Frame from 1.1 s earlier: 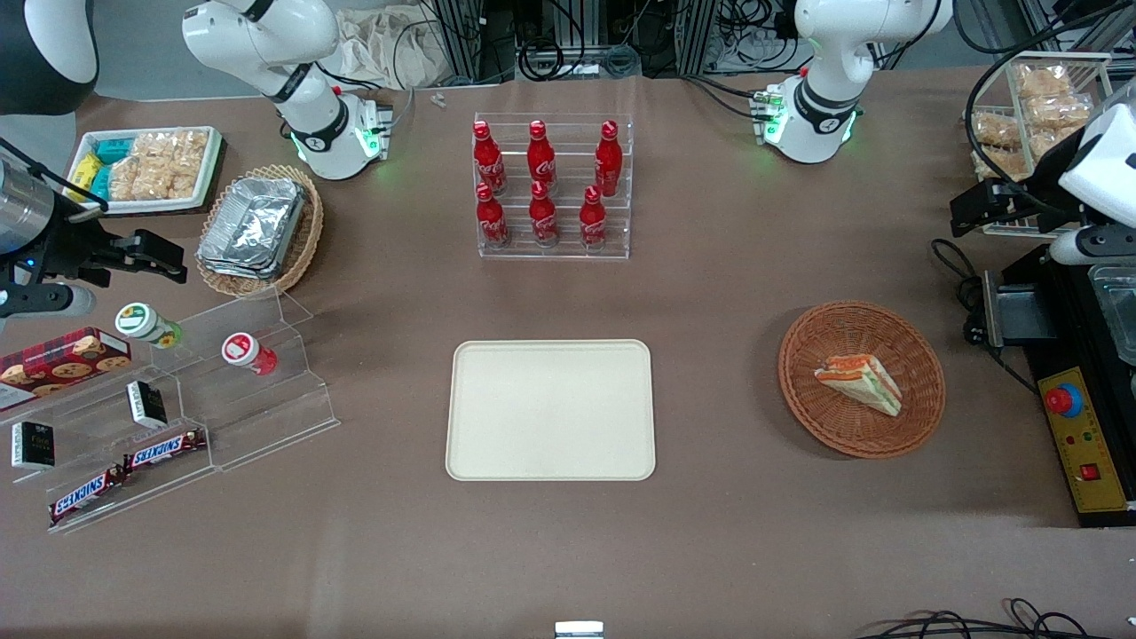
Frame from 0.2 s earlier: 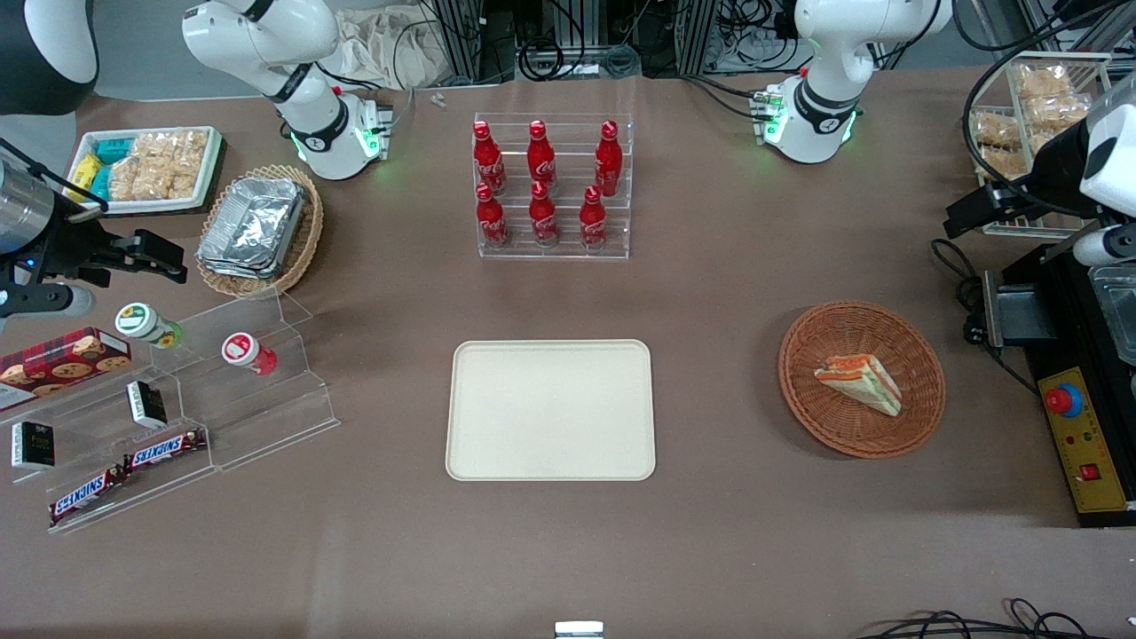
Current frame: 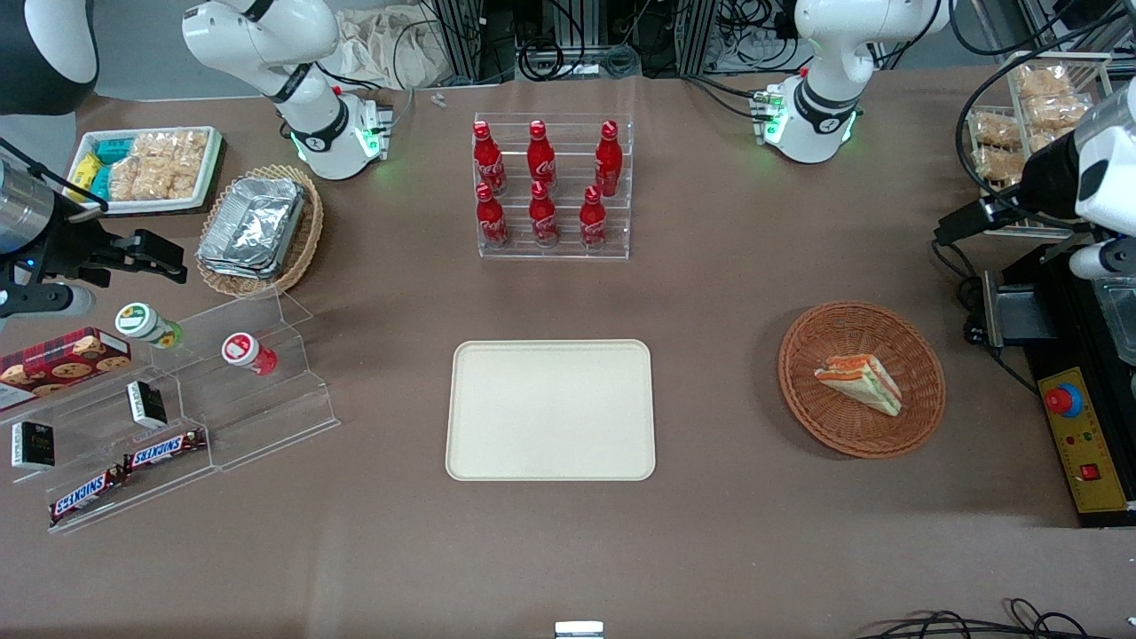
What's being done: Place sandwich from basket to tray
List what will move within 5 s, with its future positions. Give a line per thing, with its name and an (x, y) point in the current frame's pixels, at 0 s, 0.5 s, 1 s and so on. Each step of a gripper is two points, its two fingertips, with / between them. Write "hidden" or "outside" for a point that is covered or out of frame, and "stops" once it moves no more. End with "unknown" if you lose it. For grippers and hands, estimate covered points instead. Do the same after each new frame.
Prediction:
triangular sandwich: (861, 382) (861, 382) (861, 382) (861, 382) (861, 382) (861, 382) (861, 382) (865, 378) (855, 362) (769, 347) (700, 356)
gripper: (947, 249)/(1011, 226) (921, 293)/(971, 258) (897, 332)/(933, 292) (881, 374)/(903, 330) (870, 400)/(885, 354) (873, 409)/(886, 364) (868, 410)/(880, 367) (870, 399)/(876, 381) (874, 370)/(879, 361) (766, 346)/(772, 341) (695, 346)/(704, 344)

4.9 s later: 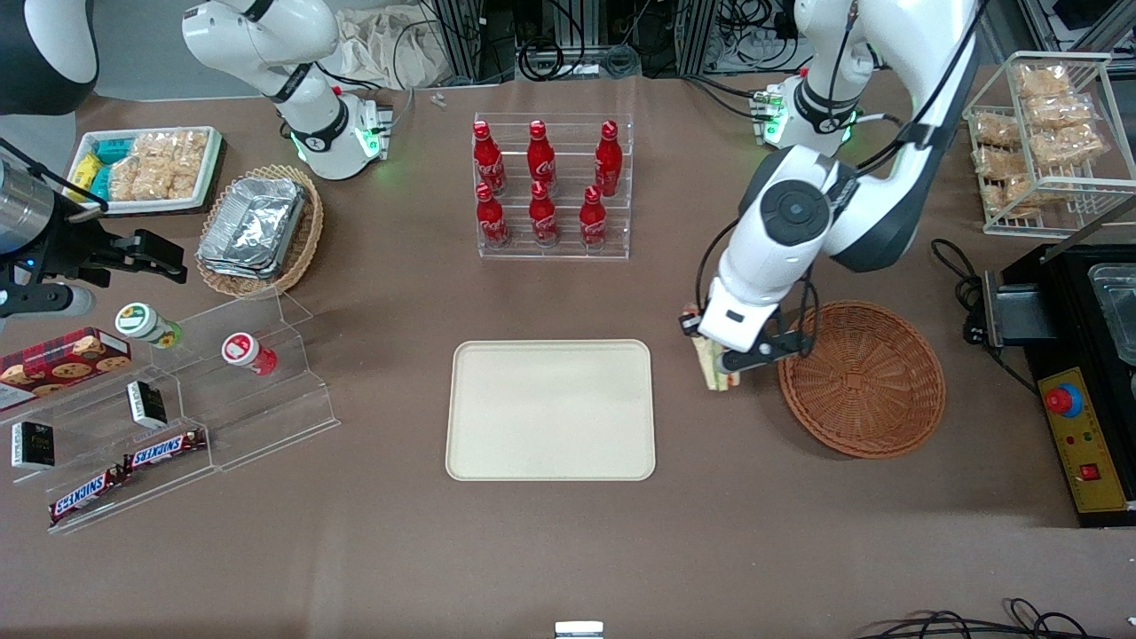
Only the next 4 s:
triangular sandwich: (712, 350) (651, 381) (629, 400) stops
gripper: (708, 344)/(717, 341) (644, 370)/(653, 369) (625, 395)/(633, 395) (616, 400)/(641, 398) (605, 408)/(653, 403) (678, 434)/(732, 418) (773, 390)/(830, 371) (879, 283)/(947, 275) (935, 221)/(1006, 211)

